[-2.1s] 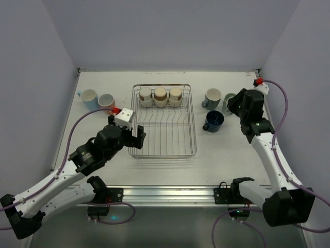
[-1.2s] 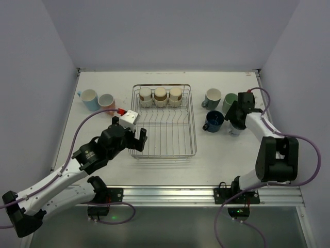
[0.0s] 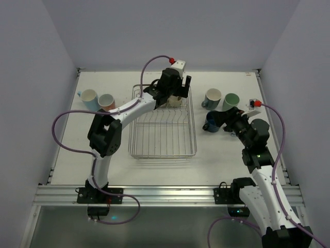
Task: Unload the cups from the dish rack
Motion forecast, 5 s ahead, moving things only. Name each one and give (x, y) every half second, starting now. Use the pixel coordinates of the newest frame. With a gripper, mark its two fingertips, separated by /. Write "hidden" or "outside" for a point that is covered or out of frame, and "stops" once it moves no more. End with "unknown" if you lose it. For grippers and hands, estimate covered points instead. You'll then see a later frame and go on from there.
cream cup with brown band: (175, 97) (176, 97) (176, 97) (176, 97) (178, 93) (181, 94) (181, 111) (195, 120) (218, 139) (219, 146) (220, 145)
robot's left gripper: (173, 85)/(188, 89) (171, 88)/(186, 93) (174, 89)/(183, 91) (172, 92)/(185, 96) (174, 89)/(186, 93) (173, 87)/(183, 90) (176, 108)/(181, 108) (158, 108)/(169, 110) (138, 118)/(155, 120) (143, 111)/(160, 112) (154, 92)/(172, 94)
robot's right gripper: (212, 112)/(220, 114) (212, 112)/(220, 114) (210, 112)/(219, 115) (209, 112)/(218, 114) (204, 112)/(214, 114) (193, 112)/(198, 113) (183, 115)/(184, 115) (194, 116)/(194, 116) (215, 140)/(215, 140) (208, 143)/(216, 144) (206, 131)/(217, 132)

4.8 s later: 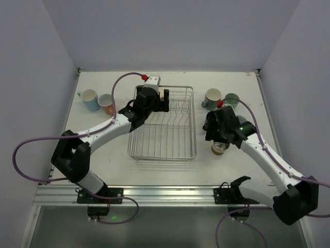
cream cup with brown band: (159, 98) (159, 98) (162, 99) (167, 99) (176, 103) (182, 110) (197, 120) (215, 135) (218, 139) (221, 143) (221, 143)
robot's left gripper: (151, 99)/(168, 101) (154, 89)/(170, 91) (156, 93)/(169, 95) (160, 84)/(172, 86) (168, 95)/(175, 97) (177, 107)/(180, 109) (156, 112)/(165, 120) (127, 122)/(143, 129) (123, 124)/(140, 130) (123, 123)/(140, 129) (129, 117)/(147, 120)
robot's right gripper: (206, 137)/(217, 138) (202, 129)/(213, 130) (201, 129)/(211, 130) (192, 127)/(205, 128) (184, 117)/(191, 117) (185, 116)/(185, 115) (195, 119)/(195, 119) (219, 134)/(220, 134) (219, 139)/(219, 139) (215, 140)/(216, 140) (209, 129)/(223, 130)

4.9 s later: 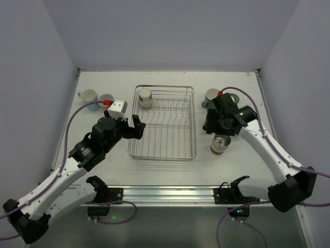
white cup with brown band: (145, 98) (145, 98) (145, 98) hidden (151, 92) (160, 97) (171, 108) (185, 116) (214, 132) (224, 137) (223, 138)
robot's left gripper: (127, 121)/(145, 124) (135, 98)/(152, 99) (140, 91)/(156, 92) (139, 92)/(154, 93) (143, 92)/(155, 93) (148, 83)/(158, 84) (166, 104)/(170, 106) (167, 112)/(173, 115) (135, 113)/(150, 122) (124, 125)/(141, 132) (123, 125)/(140, 132)
robot's right gripper: (209, 132)/(222, 133) (201, 128)/(212, 128) (195, 130)/(205, 129) (194, 130)/(204, 129) (191, 129)/(201, 128) (181, 117)/(189, 117) (177, 113)/(180, 113) (182, 112)/(182, 112) (215, 124)/(215, 124) (221, 132)/(221, 132) (218, 132)/(218, 132)

